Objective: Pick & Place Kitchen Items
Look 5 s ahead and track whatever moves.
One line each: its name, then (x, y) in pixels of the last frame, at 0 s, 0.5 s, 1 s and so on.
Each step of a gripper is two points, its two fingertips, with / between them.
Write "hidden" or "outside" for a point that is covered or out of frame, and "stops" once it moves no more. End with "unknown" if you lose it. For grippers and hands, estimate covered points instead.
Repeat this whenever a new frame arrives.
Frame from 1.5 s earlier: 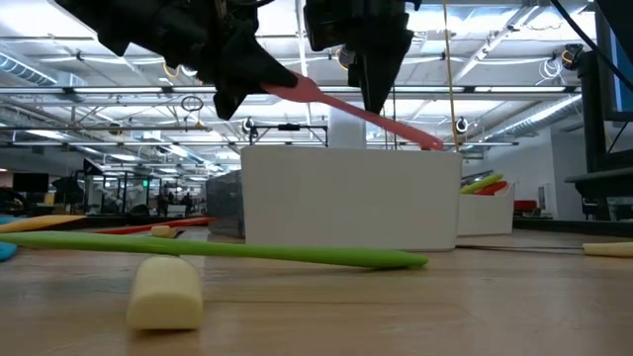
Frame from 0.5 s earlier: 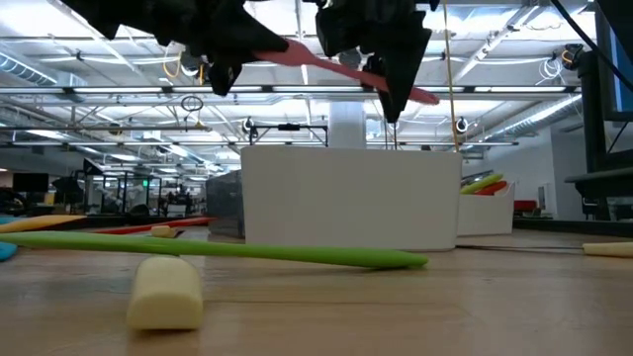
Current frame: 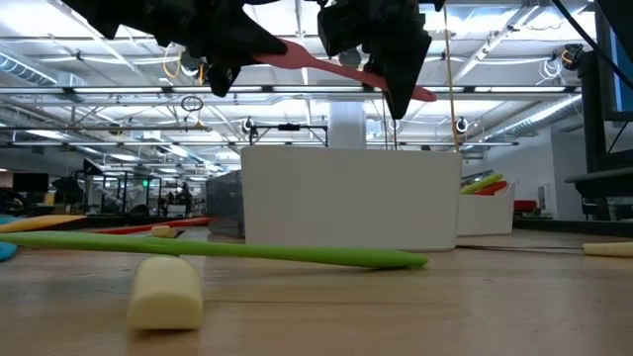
pink spatula: (338, 70) (337, 74) (337, 78) (339, 83) (343, 87) (344, 86) (339, 79) (346, 80) (363, 78) (381, 73) (403, 90)
robot's left gripper: (283, 50)/(283, 49) (280, 55)/(280, 54) (278, 60)/(278, 59) (278, 61)/(278, 58) (273, 95)/(275, 75) (258, 124)/(262, 103) (241, 78)/(243, 57) (217, 70)/(217, 49) stops
robot's right gripper: (405, 118)/(404, 119) (417, 116)/(413, 121) (417, 118)/(416, 120) (419, 118)/(418, 119) (427, 122)/(425, 122) (422, 119)/(420, 119) (414, 112)/(412, 111) (414, 112)/(412, 111) (475, 99)/(472, 102) (476, 75)/(476, 78) (531, 72)/(531, 76)

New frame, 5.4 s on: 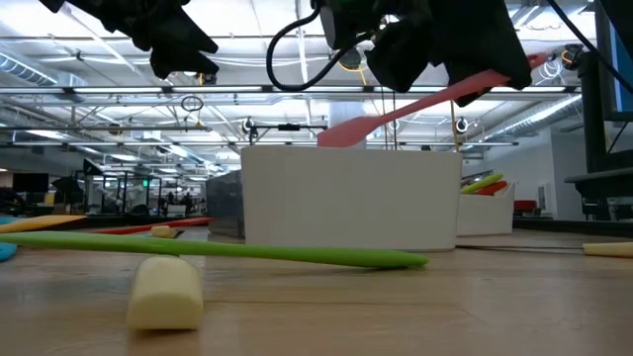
pink spatula: (420, 104) (417, 111) (386, 115) (387, 154) (394, 158) (398, 166) stops
robot's left gripper: (218, 70)/(216, 50) (221, 65)/(219, 46) (221, 65)/(219, 46) (221, 65)/(219, 46) (220, 67)/(218, 48) (214, 75)/(214, 53) (199, 93)/(200, 64) (162, 160)/(175, 139) (85, 167)/(117, 145) (9, 165)/(69, 148) outside/(6, 194)
robot's right gripper: (530, 76)/(531, 79) (526, 81)/(527, 87) (483, 90)/(485, 96) (470, 95)/(474, 106) (494, 85)/(497, 95) (485, 92)/(485, 95) (430, 73)/(430, 73) (412, 38)/(412, 38) (412, 58)/(412, 58) (417, 55)/(417, 56) (417, 54)/(417, 55)

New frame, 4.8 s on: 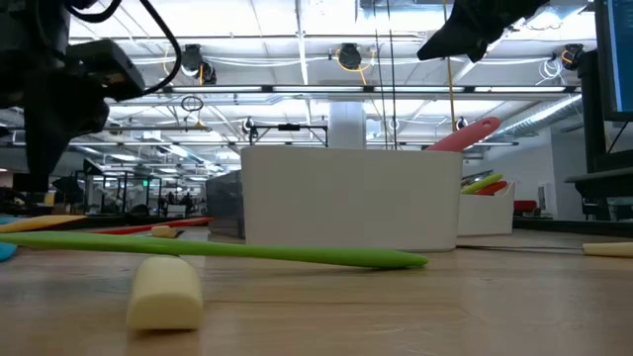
yellow spatula: (18, 225) (18, 225) (18, 225) (19, 225) (22, 216) (26, 194) (113, 115) (227, 39) (268, 13) (290, 15) (304, 25)
robot's left gripper: outside/(37, 179) outside outside outside outside outside (112, 111)/(114, 109) (242, 38)/(243, 37) (279, 14)/(279, 13) (295, 6)/(295, 6) (311, 28)/(311, 28)
robot's right gripper: (417, 55)/(417, 55) (417, 54)/(417, 55) (416, 54)/(416, 54) (413, 48)/(413, 48) (413, 48)/(413, 49) (413, 48)/(413, 49) (413, 49)/(413, 49) (412, 46)/(412, 47) (365, 5)/(363, 9) (337, 1)/(332, 30) (329, 6)/(324, 42)

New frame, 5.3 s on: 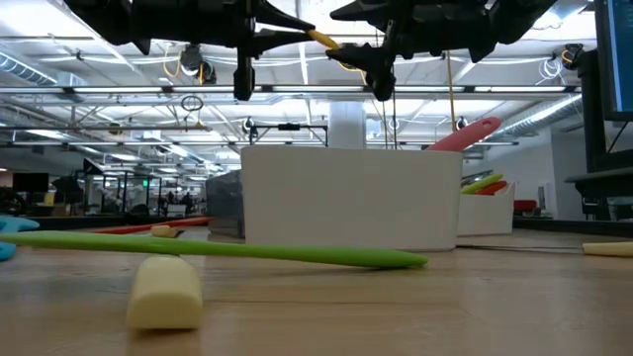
yellow spatula: (308, 32) (317, 36) (318, 39) (318, 41) (333, 51) (361, 71) (384, 79) (395, 87) (397, 99) (430, 76) (464, 50)
robot's left gripper: (311, 30)/(311, 29) (321, 34)/(321, 33) (321, 37)/(321, 36) (320, 39)/(321, 37) (320, 42)/(320, 34) (314, 56)/(315, 22) (307, 56)/(307, 23) (294, 57)/(295, 27) (288, 57)/(290, 27) stops
robot's right gripper: (329, 11)/(325, 46) (316, 27)/(312, 60) (323, 40)/(320, 67) (322, 56)/(322, 60) (331, 69)/(331, 72) (376, 97)/(376, 99) (423, 117)/(423, 117) (434, 114)/(433, 113) (456, 125)/(454, 125) (513, 85)/(509, 88) (555, 8)/(555, 13)

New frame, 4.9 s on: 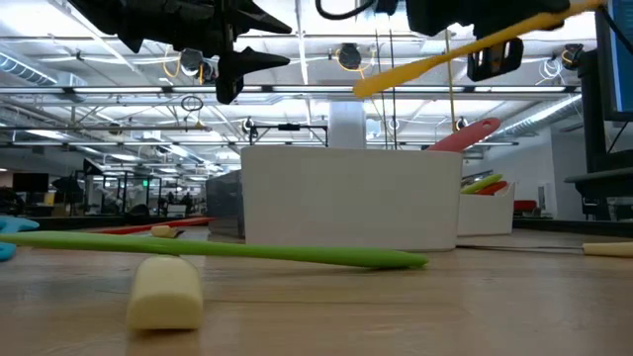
yellow spatula: (470, 46) (427, 75) (412, 107) (398, 139) (405, 159) (408, 166) stops
robot's left gripper: (287, 61)/(288, 32) (288, 62)/(289, 35) (288, 62)/(289, 35) (288, 61)/(289, 35) (288, 57)/(288, 29) (276, 69)/(276, 38) (200, 146)/(210, 120) (88, 185)/(120, 173) (10, 182)/(61, 176) outside/(28, 177) outside/(25, 187)
robot's right gripper: (562, 17)/(561, 22) (499, 25)/(501, 29) (475, 78)/(477, 83) (433, 80)/(439, 94) (456, 74)/(465, 97) (441, 83)/(443, 92) (415, 51)/(415, 52) (407, 39)/(407, 41) (403, 40)/(403, 41) (393, 52)/(393, 52) (414, 53)/(414, 54)

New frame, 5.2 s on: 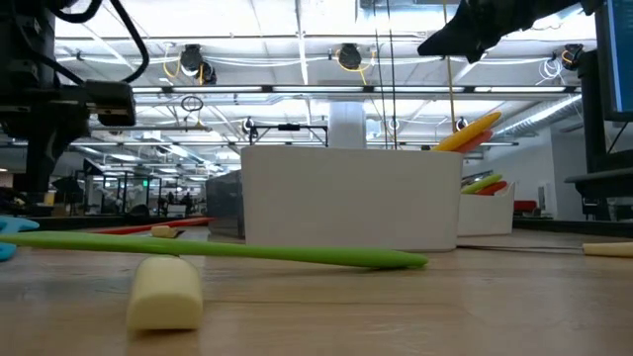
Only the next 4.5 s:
blue utensil: (6, 235) (6, 235) (19, 231) (35, 228) (37, 221) (60, 193) (116, 199) (171, 205) (182, 206) (182, 206)
robot's left gripper: outside/(30, 202) outside/(13, 237) outside/(16, 271) outside outside (65, 177)/(72, 175) (174, 72)/(175, 72) (211, 49)/(211, 48) (207, 96)/(214, 83) (188, 156)/(215, 125)
robot's right gripper: (418, 50)/(418, 50) (418, 49)/(418, 49) (418, 49)/(418, 49) (418, 51)/(418, 51) (418, 50)/(418, 51) (418, 51)/(418, 51) (418, 52)/(418, 53) (409, 73)/(409, 74) (407, 78)/(407, 79) (407, 78)/(407, 78)

